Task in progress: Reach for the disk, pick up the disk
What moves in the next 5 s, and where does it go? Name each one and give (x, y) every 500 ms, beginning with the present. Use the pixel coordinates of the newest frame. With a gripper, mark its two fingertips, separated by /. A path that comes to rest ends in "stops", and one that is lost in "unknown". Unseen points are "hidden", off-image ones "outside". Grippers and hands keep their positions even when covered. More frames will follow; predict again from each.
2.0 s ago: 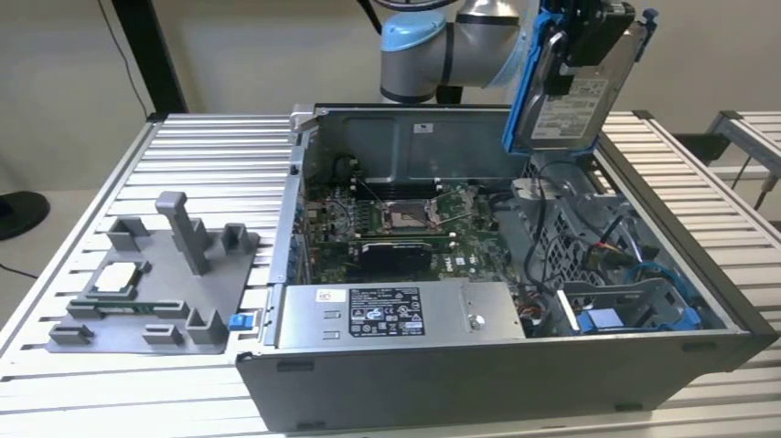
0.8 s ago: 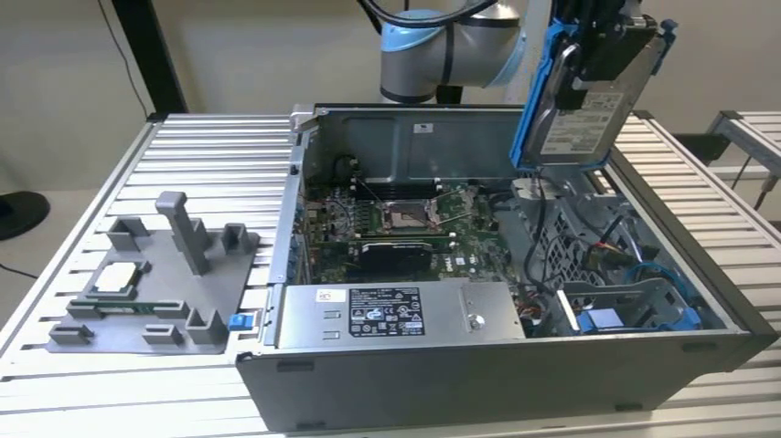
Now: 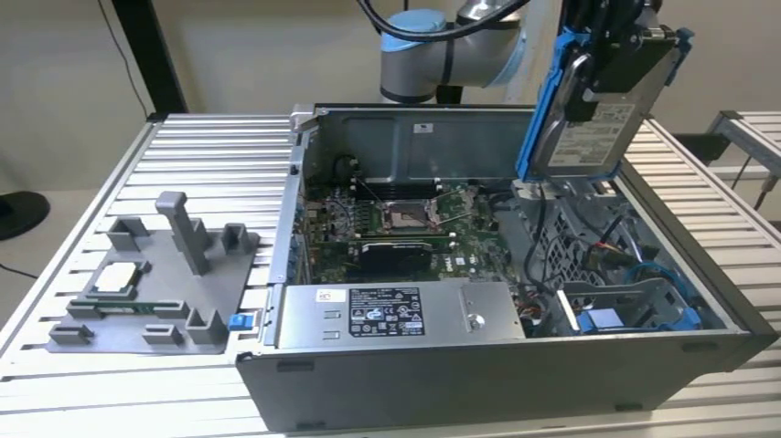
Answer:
hard disk in blue caddy: (597, 107) (607, 117) (612, 122) (617, 127) (622, 133) (627, 137) (632, 144) (638, 150) (644, 155) (647, 157) (650, 159)
gripper: (583, 114)/(583, 114) (589, 121)/(589, 121) (595, 128)/(595, 128) (600, 135)/(600, 135) (605, 141)/(605, 141) (610, 147)/(610, 147) (615, 153)/(615, 153) (619, 159)/(619, 159) (625, 165)/(625, 165) (632, 170)/(632, 170) (636, 173)/(636, 173)

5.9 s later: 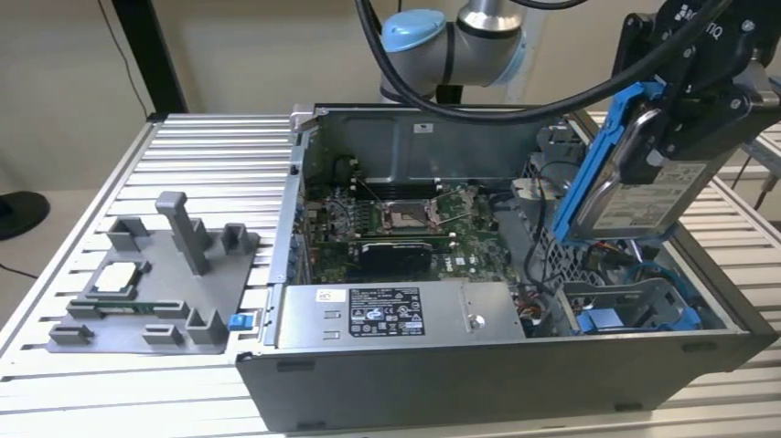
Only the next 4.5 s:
hard disk in blue caddy: (657, 163) (658, 163) (664, 163) (674, 163) (679, 166) (686, 173) (695, 184) (701, 190) stops
gripper: (638, 174)/(638, 174) (639, 174)/(639, 174) (642, 174)/(642, 174) (654, 173)/(654, 173) (657, 174)/(657, 174) (661, 180)/(661, 180) (670, 190)/(670, 190) (676, 198)/(676, 198) stops

